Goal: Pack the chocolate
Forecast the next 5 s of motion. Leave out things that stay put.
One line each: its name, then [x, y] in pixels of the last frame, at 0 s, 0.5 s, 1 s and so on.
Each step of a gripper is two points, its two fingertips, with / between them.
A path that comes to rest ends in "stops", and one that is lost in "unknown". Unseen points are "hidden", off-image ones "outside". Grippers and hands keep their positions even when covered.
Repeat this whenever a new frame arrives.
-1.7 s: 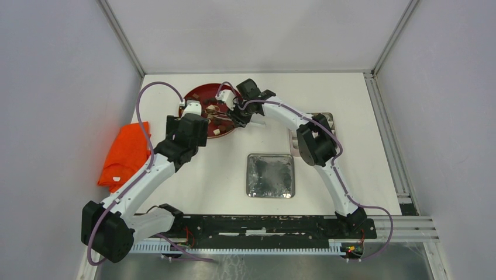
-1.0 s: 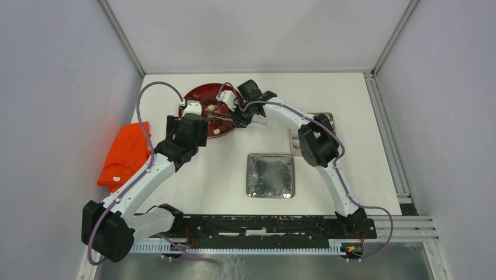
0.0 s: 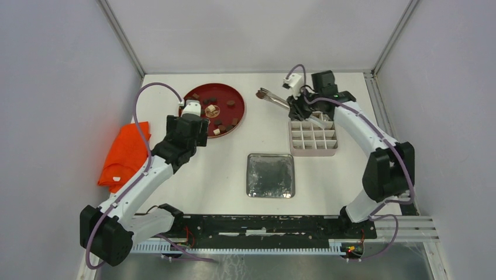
metal tongs: [291, 108] [342, 122] [353, 129] [354, 134] [354, 134] [354, 133] [350, 130] [337, 126] [318, 123] [300, 122] [283, 121]
brown chocolate piece: [260, 94] [316, 101] [328, 109] [328, 115] [327, 116] [326, 118] [326, 118] [326, 118] hidden hidden hidden
robot's left gripper: [176, 132]/[198, 134] [176, 132]/[199, 133] [176, 132]/[199, 133] [177, 132]/[200, 133] [177, 132]/[200, 133] [177, 132]/[200, 133] [177, 132]/[200, 133] [179, 132]/[201, 134] [189, 131]/[211, 129] [195, 128]/[216, 125] [193, 129]/[215, 125]
robot's right gripper: [290, 115]/[293, 111] [342, 128]/[347, 126] [349, 139]/[354, 137] [349, 140]/[354, 137] [349, 140]/[354, 137] [348, 140]/[354, 137] [345, 135]/[351, 132] [330, 132]/[335, 129] [315, 130]/[318, 126] [301, 132]/[304, 127] [280, 128]/[282, 123]

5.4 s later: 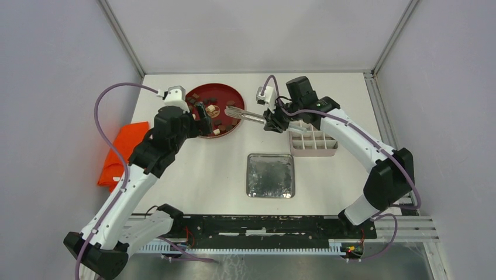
metal tongs: [266, 120] [247, 121] [242, 124] [243, 121] [246, 121] [247, 121] [246, 121] [245, 121] [244, 121] [245, 119] [257, 116]
dark chocolate piece: [218, 122] [218, 122] [218, 122] [218, 122] [218, 122] [218, 122] [218, 122] [217, 121] [217, 120] [217, 116] [228, 109]
robot's left gripper: [187, 121]/[210, 118] [180, 117]/[205, 116] [175, 125]/[199, 124] [185, 130]/[208, 128] [184, 133]/[206, 130] [175, 131]/[198, 130] stops
robot's right gripper: [264, 128]/[266, 122] [249, 129]/[250, 123] [243, 130]/[244, 124] [246, 127]/[248, 122] [249, 127]/[250, 122] [248, 129]/[250, 123] [245, 127]/[247, 120] [245, 130]/[246, 123] [245, 128]/[247, 122] [245, 127]/[247, 122] [250, 121]/[252, 116]

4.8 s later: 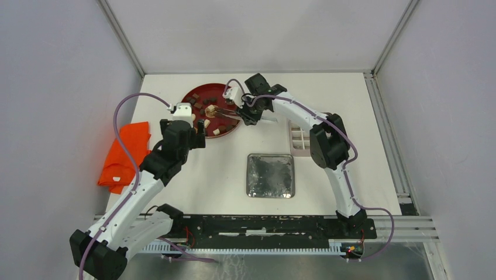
metal tongs: [246, 116] [279, 115] [313, 127] [326, 138] [326, 140] [326, 140] [326, 139] [303, 128] [258, 127] [255, 120] [258, 107]
dark chocolate piece: [218, 111] [247, 105] [283, 113] [297, 123] [298, 125] [297, 127] [297, 128] hidden [297, 128] stops
robot's right gripper: [247, 123]/[248, 118] [277, 123]/[280, 117] [319, 139]/[324, 135] [322, 145]/[327, 140] [321, 146]/[325, 142] [320, 147]/[325, 142] [320, 147]/[325, 142] [307, 133]/[310, 128] [256, 133]/[257, 127] [255, 127]/[257, 120] [259, 113]/[261, 107]

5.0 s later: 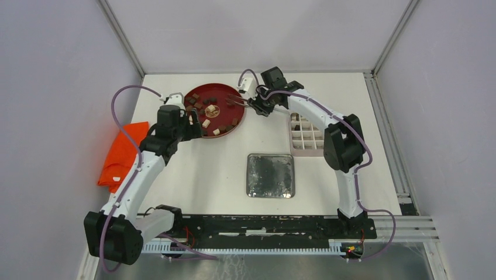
metal tongs: [258, 106] [258, 107] [258, 109] [257, 108] [257, 110] [257, 112] [256, 107] [297, 107] [331, 138] [335, 142] [335, 143]
brown chocolate piece: [231, 103] [231, 103] [231, 103] [231, 103] [231, 103] [231, 103] [229, 98] [266, 92] [302, 119] [307, 124] [305, 126]
robot's right gripper: [258, 113]/[261, 107] [259, 113]/[262, 107] [259, 115]/[262, 109] [257, 115]/[260, 109] [256, 116]/[259, 111] [256, 119]/[258, 114] [256, 114]/[258, 110] [293, 114]/[297, 109] [328, 146]/[332, 142] [332, 149]/[336, 145] [331, 150]/[335, 147]

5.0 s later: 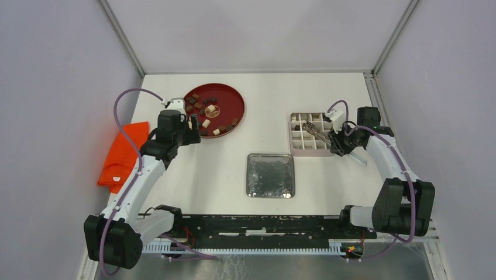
metal tongs: [335, 143] [335, 143] [336, 142] [321, 125] [277, 117] [270, 113] [263, 110] [258, 108] [258, 108] [261, 115] [267, 125]
round red plate: [212, 111] [212, 111] [212, 111] [212, 111] [212, 111] [212, 111] [212, 111] [212, 111] [212, 111] [217, 120] [226, 134]
dark chocolate piece: [213, 100] [213, 100] [213, 100] [213, 100] [213, 100] [213, 100] [213, 100] [213, 100] [213, 100] [219, 109] [229, 123]
robot's left gripper: [178, 134]/[198, 132] [179, 134]/[198, 133] [178, 134]/[198, 133] [178, 134]/[197, 132] [175, 133]/[194, 131] [173, 134]/[193, 131] [178, 121]/[183, 118] [180, 123]/[183, 120] [183, 125]/[183, 125] [187, 134]/[187, 134] [192, 143]/[192, 143]
robot's right gripper: [331, 150]/[335, 147] [331, 150]/[335, 146] [331, 148]/[336, 144] [319, 131]/[322, 126] [269, 125]/[271, 120] [247, 125]/[248, 119] [256, 119]/[258, 114] [257, 115]/[259, 110] [257, 115]/[259, 111] [259, 119]/[261, 115] [268, 131]/[269, 126]

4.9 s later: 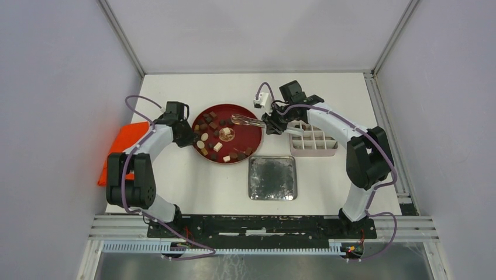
metal tongs: [267, 125] [268, 124] [268, 122] [265, 124] [261, 126] [259, 126] [259, 126] [265, 123] [324, 122] [346, 135] [350, 140]
dark chocolate piece: [229, 122] [229, 126] [229, 126] [229, 126] [229, 126] [229, 126] [230, 123] [233, 119] [292, 106] [315, 118] [319, 124]
robot's left gripper: [193, 143]/[193, 143] [188, 149]/[194, 146] [183, 128]/[199, 124] [174, 133]/[194, 130] stops
robot's right gripper: [267, 132]/[269, 127] [268, 130]/[270, 125] [267, 129]/[269, 124] [265, 132]/[267, 126] [262, 134]/[265, 127] [259, 135]/[261, 128] [258, 133]/[260, 128] [265, 130]/[267, 125] [321, 127]/[324, 123] [348, 141]/[352, 138] [346, 149]/[350, 145]

